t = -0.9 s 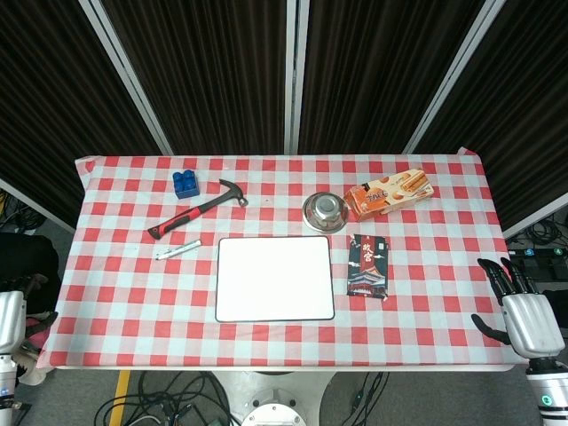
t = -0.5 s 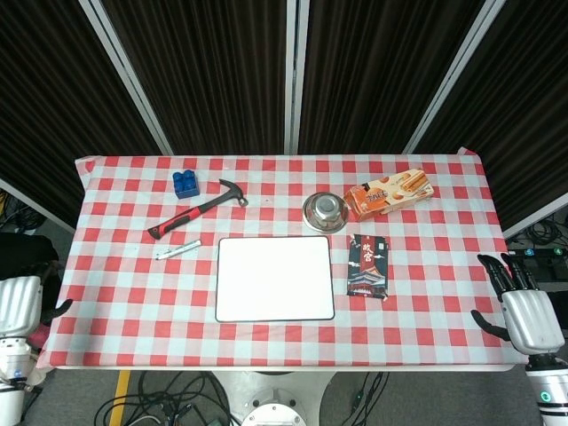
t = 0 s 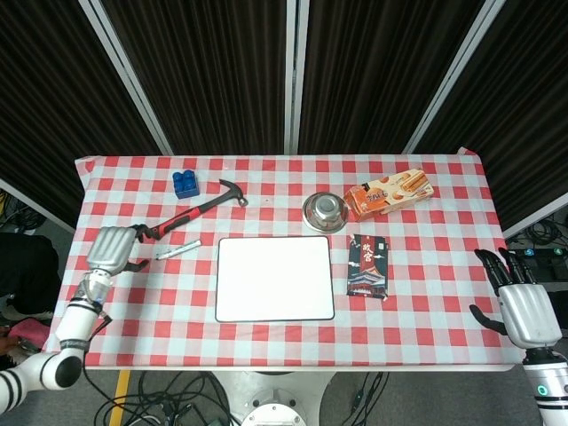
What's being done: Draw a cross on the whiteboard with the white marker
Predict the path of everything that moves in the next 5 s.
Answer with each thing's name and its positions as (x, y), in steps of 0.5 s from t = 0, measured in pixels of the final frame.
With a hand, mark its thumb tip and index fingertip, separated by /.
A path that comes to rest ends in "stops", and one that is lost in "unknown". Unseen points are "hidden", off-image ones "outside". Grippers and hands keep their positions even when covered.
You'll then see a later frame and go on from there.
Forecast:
white marker: (178, 250) (178, 250) (178, 250) (179, 252) (184, 253) (219, 257) (232, 259) (243, 263) (264, 262) (259, 259) (249, 257)
left robot hand: (147, 262)/(153, 236) (170, 259)/(174, 235) (184, 258)/(187, 241) (185, 260)/(188, 248) (188, 260)/(191, 249) (224, 261)/(224, 251) (238, 262)/(236, 251) (249, 265)/(247, 256) (270, 265)/(268, 256) (264, 262)/(263, 252) (255, 261)/(253, 250)

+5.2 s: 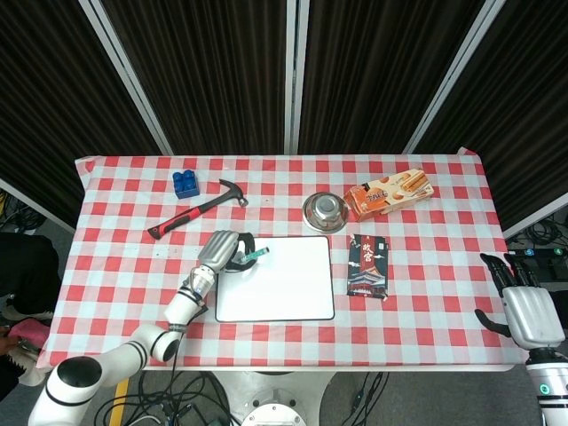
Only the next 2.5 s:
white marker: (248, 257) (256, 271) (249, 265) (239, 261) (190, 246) (178, 256)
left robot hand: (255, 261)/(252, 250) (261, 275)/(259, 265) (255, 269)/(253, 259) (245, 264)/(243, 255) (194, 249)/(195, 240) (183, 264)/(191, 227)

